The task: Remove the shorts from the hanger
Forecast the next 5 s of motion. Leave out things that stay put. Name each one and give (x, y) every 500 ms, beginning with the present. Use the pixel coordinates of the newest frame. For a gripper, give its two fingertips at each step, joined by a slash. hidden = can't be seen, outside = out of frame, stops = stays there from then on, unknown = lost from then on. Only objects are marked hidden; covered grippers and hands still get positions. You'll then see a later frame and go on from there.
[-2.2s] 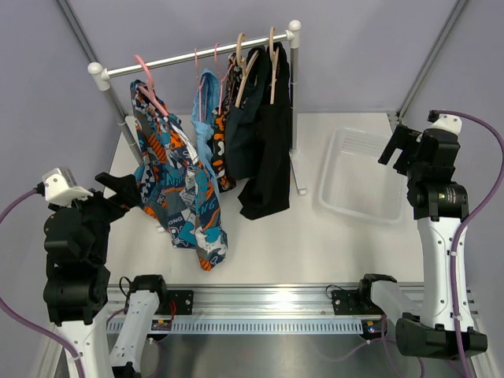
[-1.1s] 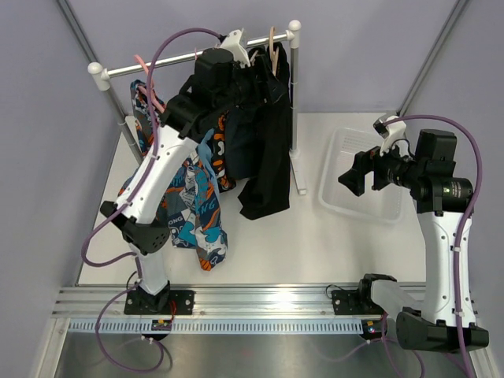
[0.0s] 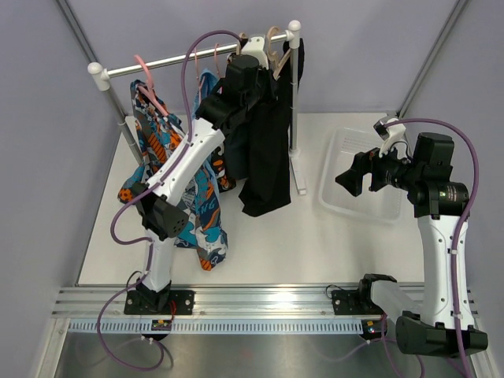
black shorts: (270, 135) (265, 130) (257, 146) (244, 185) (238, 202) (240, 204) (245, 201) (251, 202) (256, 203) (267, 213) (286, 199)
beige plastic hanger: (275, 83) (267, 78) (258, 96) (248, 144) (245, 165) (247, 167) (247, 161) (248, 152) (250, 141) (257, 119) (244, 120)
robot's left gripper: (274, 84)/(276, 84) (268, 76)/(270, 76) (253, 99)/(255, 99) (237, 146)/(238, 147) (241, 174)/(243, 175) (242, 174)/(244, 175) (237, 177)/(238, 178) (249, 176)/(250, 177) (244, 164)/(245, 164) (258, 133)/(259, 134) (222, 123)/(223, 124)
robot's right gripper: (337, 178)/(359, 166) (335, 178)/(356, 166) (330, 185)/(347, 171) (298, 158)/(316, 155) (262, 144)/(279, 147) (274, 155)/(275, 155) (314, 127)/(314, 127) (321, 107)/(321, 107) (313, 120)/(313, 120) (287, 167)/(287, 167) (297, 148)/(297, 148)

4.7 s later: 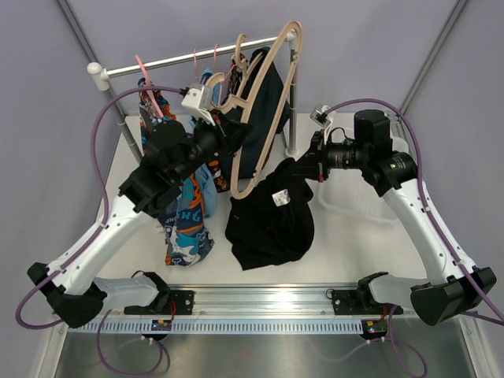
black shorts: (272, 218) (298, 181) (365, 127) (403, 110) (362, 140) (352, 167) (353, 171) stops
beige plastic hanger: (260, 109) (230, 130) (227, 147) (230, 154) (235, 158) (244, 148) (254, 136) (258, 113) (263, 90) (266, 75) (268, 77)
robot's left gripper: (249, 124)/(251, 125) (213, 145)/(214, 146) (217, 163)/(218, 163) (222, 166)/(224, 166) (227, 167)/(229, 167) (236, 156)/(238, 157) (249, 141)/(251, 141) (257, 108)/(259, 108) (258, 93)/(260, 94) (261, 79)/(263, 79) (264, 81)/(265, 81)
robot's right gripper: (288, 171)/(288, 171) (323, 111)/(323, 111) (424, 22)/(424, 22) (451, 12)/(451, 12) (374, 76)/(374, 76) (372, 145)/(372, 145) (366, 170)/(370, 170) (357, 166)/(373, 165) (352, 174)/(367, 173) (349, 174)/(363, 172) (348, 174)/(361, 172)

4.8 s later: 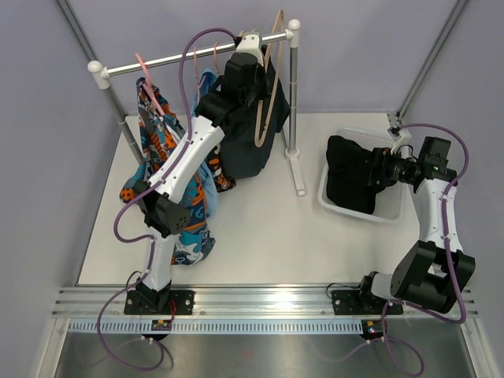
dark navy shorts: (253, 117) (253, 117) (252, 117) (251, 118) (249, 119) (249, 119) (249, 119) (249, 118) (249, 118) (248, 125) (242, 148)
beige plastic hanger: (268, 77) (269, 76) (268, 85) (266, 89) (261, 91) stops
beige plastic hanger: (243, 87) (243, 87) (243, 87) (241, 87) (237, 88) (236, 88) (236, 88) (237, 88) (238, 88) (236, 95) (230, 123)
robot's left gripper: (264, 81)/(265, 81) (266, 80)/(267, 80) (267, 79)/(270, 79) (267, 79)/(275, 78) (255, 81)/(278, 78) (226, 92)/(247, 92) (229, 99)/(238, 99) (232, 95)/(240, 95) (238, 93)/(239, 93) (230, 99)/(231, 99) (228, 130)/(229, 131)
robot's right gripper: (348, 174)/(362, 172) (347, 175)/(359, 172) (345, 176)/(357, 173) (345, 177)/(356, 174) (344, 181)/(355, 174) (344, 172)/(357, 163) (345, 165)/(358, 157) (345, 165)/(358, 157) (345, 167)/(358, 158) (344, 171)/(356, 162) (339, 179)/(350, 168)

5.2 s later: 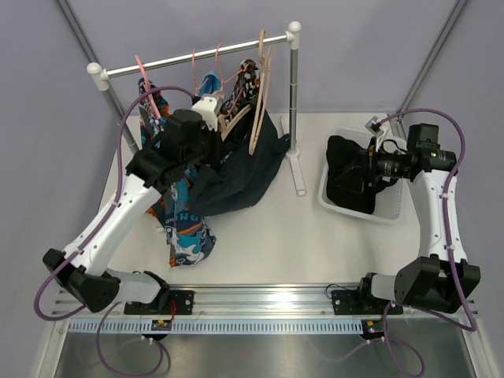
dark navy shorts: (238, 164) (232, 215) (243, 221) (247, 222) (249, 215) (248, 212) (249, 211) (256, 208) (259, 217) (265, 223) (275, 215)
beige plastic hanger: (227, 143) (232, 191) (248, 197) (252, 198) (250, 193) (249, 188) (249, 186) (257, 174) (275, 150) (252, 138) (206, 136)
robot's left gripper: (224, 148)/(225, 148) (226, 201)/(227, 201) (245, 207)/(246, 207) (250, 207)/(251, 208) (244, 204)/(244, 204) (241, 201)/(242, 202) (240, 198)/(241, 198) (247, 189)/(248, 190) (271, 155)/(272, 155) (258, 131)/(259, 132) (200, 148)/(201, 149)
robot's right gripper: (333, 182)/(343, 171) (311, 183)/(324, 174) (286, 185)/(302, 180) (296, 178)/(297, 178) (309, 159)/(309, 159) (312, 151)/(312, 151) (315, 148)/(315, 148) (315, 163)/(315, 163) (298, 174)/(298, 174) (299, 171)/(299, 171) (304, 152)/(304, 152)

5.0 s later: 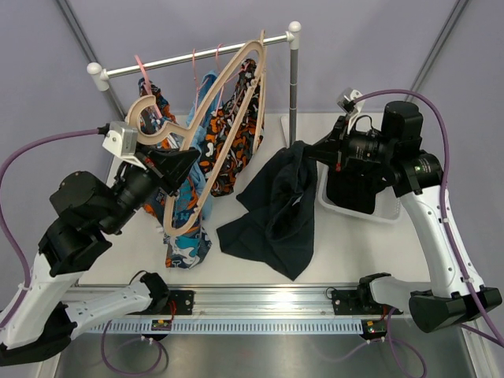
beige plastic hanger: (202, 135) (197, 147) (191, 150) (199, 151) (216, 142) (227, 116) (233, 99) (238, 98) (234, 99) stops
robot's left gripper: (198, 149)/(199, 150) (191, 156)/(193, 157) (185, 158)/(186, 158) (194, 157)/(196, 157) (216, 144)/(217, 144) (224, 106)/(225, 106) (235, 91)/(236, 91) (242, 94)/(243, 94) (228, 95)/(248, 94) (187, 121)/(212, 124) (162, 187)/(185, 188)
robot's right gripper: (305, 151)/(305, 151) (307, 152)/(307, 152) (306, 159)/(306, 159) (305, 165)/(305, 165) (300, 191)/(312, 176) (300, 198)/(311, 180) (305, 198)/(315, 181) (304, 202)/(314, 184) (303, 203)/(313, 187) (285, 208)/(304, 194) (283, 219)/(302, 208)

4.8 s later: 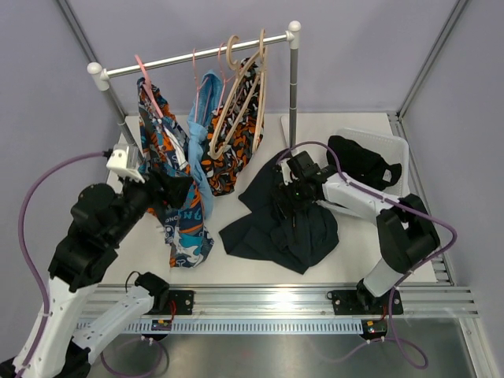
dark navy shorts: (282, 220) (277, 223) (285, 199) (315, 176) (343, 167) (363, 165) (361, 173) stops
robot's left gripper: (168, 174)/(192, 176) (161, 193)/(184, 192) (159, 193)/(182, 192) (159, 191)/(182, 190) (160, 189)/(184, 189) (160, 189)/(184, 188) (173, 154)/(197, 152) (196, 112)/(215, 111) (214, 91)/(223, 90) (218, 92)/(228, 92) (223, 97)/(232, 98)
robot's right gripper: (282, 216)/(302, 204) (290, 219)/(293, 217) (306, 164)/(306, 164) (401, 91)/(401, 91) (402, 105)/(402, 105) (375, 148)/(375, 148) (360, 185)/(364, 184) (372, 157)/(392, 151) (358, 166)/(373, 161) (355, 171)/(368, 166) (354, 171)/(367, 166)

